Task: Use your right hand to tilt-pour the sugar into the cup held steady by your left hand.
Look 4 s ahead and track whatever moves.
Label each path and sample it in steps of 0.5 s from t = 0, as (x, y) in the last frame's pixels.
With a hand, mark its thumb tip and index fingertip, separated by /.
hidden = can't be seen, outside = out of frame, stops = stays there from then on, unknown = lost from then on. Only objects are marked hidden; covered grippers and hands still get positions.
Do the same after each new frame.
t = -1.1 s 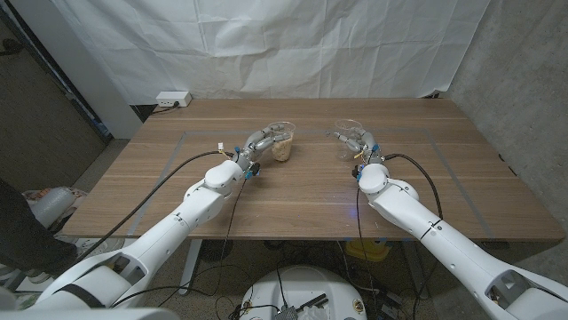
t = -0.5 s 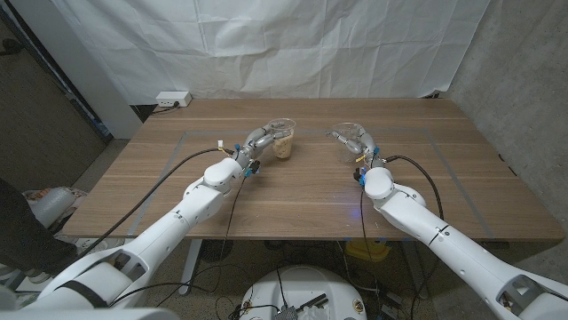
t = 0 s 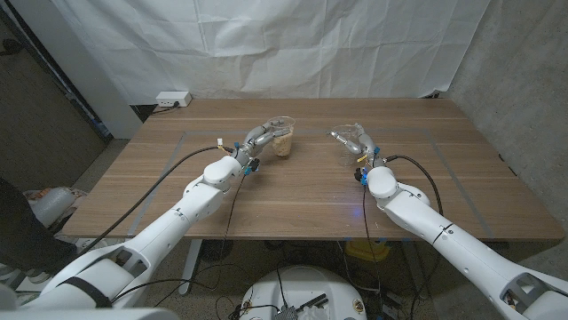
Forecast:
clear cup with brown sugar: (282, 136) (283, 133) (285, 133) (284, 135) (284, 138) (285, 144) stops
empty clear plastic cup: (347, 144) (350, 146) (359, 153) (360, 148) stops
left robot hand: (289, 131)/(281, 122) (291, 128)/(282, 119) (293, 128)/(288, 119) (292, 130)/(286, 121) (293, 133)/(284, 123) (294, 137)/(283, 128) (288, 140)/(279, 130) (275, 141)/(266, 131) (263, 141)/(254, 131)
right robot hand: (330, 132)/(349, 127) (338, 132)/(355, 126) (345, 136)/(369, 127) (349, 134)/(375, 125) (353, 132)/(380, 122) (355, 130)/(383, 121) (357, 129)/(384, 119) (359, 126)/(385, 118) (362, 124)/(385, 117)

